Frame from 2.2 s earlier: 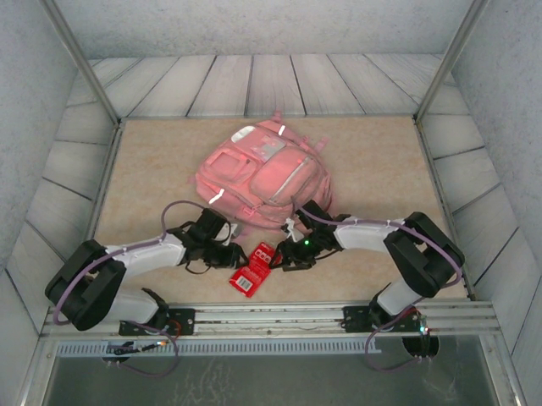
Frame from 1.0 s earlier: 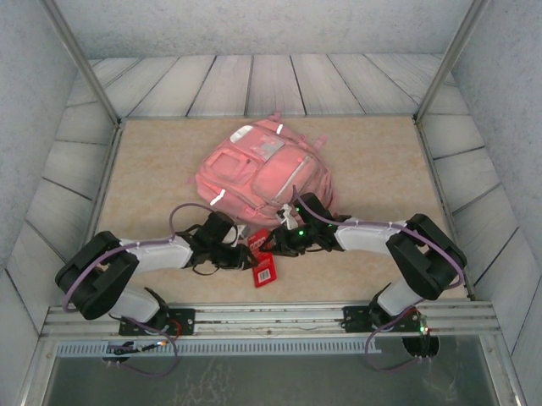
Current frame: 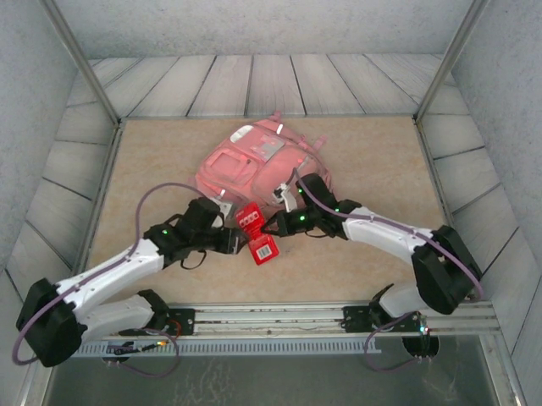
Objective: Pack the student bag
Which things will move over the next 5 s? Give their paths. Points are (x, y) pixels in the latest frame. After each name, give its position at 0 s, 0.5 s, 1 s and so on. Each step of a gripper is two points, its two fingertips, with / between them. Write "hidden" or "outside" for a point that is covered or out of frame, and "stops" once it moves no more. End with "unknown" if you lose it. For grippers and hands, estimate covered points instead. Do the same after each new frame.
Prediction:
flat red box with barcode: (257, 233) (308, 184) (340, 187) (346, 192) (344, 195) (328, 195) (312, 195) (302, 183) (303, 171) stops
robot's left gripper: (232, 235)/(249, 238) (237, 194)/(255, 201) (285, 182)/(298, 194) (300, 187)/(308, 197) (301, 190)/(302, 192) (297, 178)/(298, 179) (280, 157)/(281, 158) (284, 159)/(285, 160) (292, 157)/(294, 157) (301, 160)/(302, 161) (303, 160)/(304, 161)
robot's right gripper: (265, 231)/(265, 230) (315, 180)/(316, 180) (347, 190)/(349, 189) (352, 194)/(354, 194) (350, 198)/(352, 198) (344, 197)/(345, 197) (319, 197)/(320, 197) (309, 184)/(309, 184) (313, 172)/(313, 172) (310, 170)/(311, 171) (297, 171)/(297, 172)

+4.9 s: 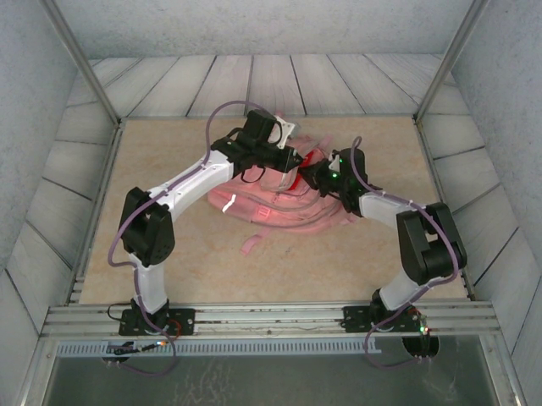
pink backpack: (274, 177) (273, 176) (273, 175) (273, 176) (272, 176) (272, 176) (272, 176) (272, 176) (267, 181) (260, 186) (254, 192)
robot's left gripper: (303, 160)/(304, 161) (300, 160)/(301, 160) (301, 160)/(302, 160) (306, 171)/(307, 171) (296, 172)/(307, 177) (253, 175)/(265, 175) (255, 180)/(265, 181) (262, 181)/(270, 181) (266, 183)/(269, 183) (263, 189)/(264, 189) (264, 199)/(264, 199)
robot's right gripper: (299, 173)/(300, 173) (290, 169)/(291, 169) (295, 173)/(304, 175) (322, 182)/(338, 181) (318, 184)/(333, 182) (291, 201)/(304, 196) (279, 215)/(294, 211) (289, 206)/(304, 204) (301, 203)/(307, 203) (296, 202)/(297, 202) (291, 191)/(297, 188)

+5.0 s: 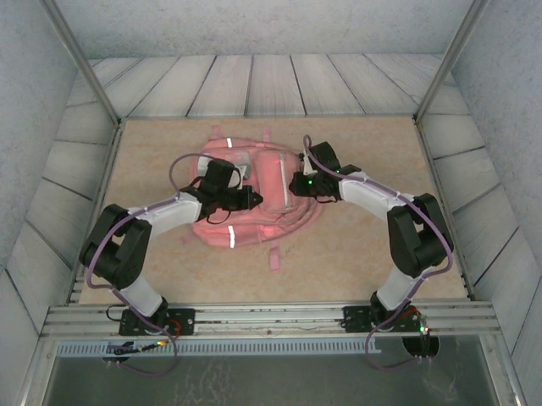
pink backpack: (254, 192) (256, 193) (257, 194) (257, 194) (257, 194) (257, 193) (257, 193) (255, 191) (255, 187) (275, 193) (273, 194)
robot's left gripper: (264, 199)/(264, 199) (268, 202)/(269, 202) (269, 203)/(269, 203) (269, 203)/(270, 203) (269, 203)/(270, 203) (270, 203)/(270, 203) (262, 201)/(263, 200) (254, 198)/(254, 198) (251, 193)/(252, 193) (257, 183)/(258, 183) (238, 173)/(247, 179)
robot's right gripper: (291, 191)/(297, 188) (292, 204)/(304, 199) (289, 229)/(303, 224) (281, 226)/(290, 224) (280, 228)/(288, 228) (280, 229)/(283, 229) (293, 225)/(293, 225) (307, 217)/(307, 217) (300, 214)/(301, 214) (287, 222)/(287, 221) (283, 223)/(284, 223)

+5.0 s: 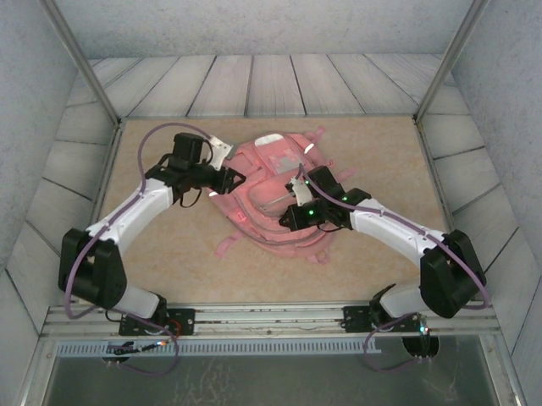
robot's left gripper: (237, 173)/(247, 178) (256, 200)/(262, 214) (265, 206)/(269, 218) (274, 210)/(275, 214) (267, 211)/(268, 212) (253, 207)/(253, 208) (244, 201)/(245, 202) (241, 194)/(250, 208) (266, 196)/(271, 209) (276, 200)/(277, 203) (277, 200)/(277, 201)
robot's right gripper: (283, 223)/(284, 223) (282, 222)/(283, 222) (281, 222)/(282, 221) (283, 221)/(283, 221) (305, 208)/(305, 208) (317, 203)/(318, 203) (297, 214)/(298, 214) (290, 213)/(290, 212) (287, 212)/(287, 211) (288, 211)/(288, 211) (311, 202)/(311, 202)

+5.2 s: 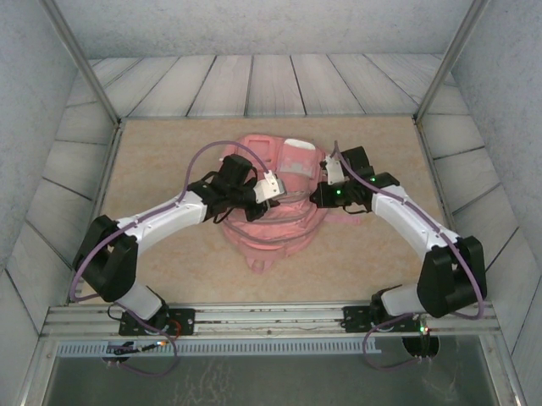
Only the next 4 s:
pink backpack: (272, 195) (262, 194) stops
robot's left gripper: (279, 201)/(279, 203) (276, 201)/(276, 202) (275, 202)/(276, 203) (274, 202)/(274, 204) (264, 202)/(268, 212) (195, 179)/(223, 192) (144, 202)/(175, 198) (143, 189)/(173, 184) (141, 183)/(170, 177)
robot's right gripper: (315, 200)/(315, 200) (307, 195)/(307, 195) (305, 196)/(306, 195) (305, 195)/(310, 192) (312, 178)/(327, 168) (328, 167)/(356, 152) (362, 182)/(392, 175) (360, 193)/(390, 188) (359, 187)/(389, 181)

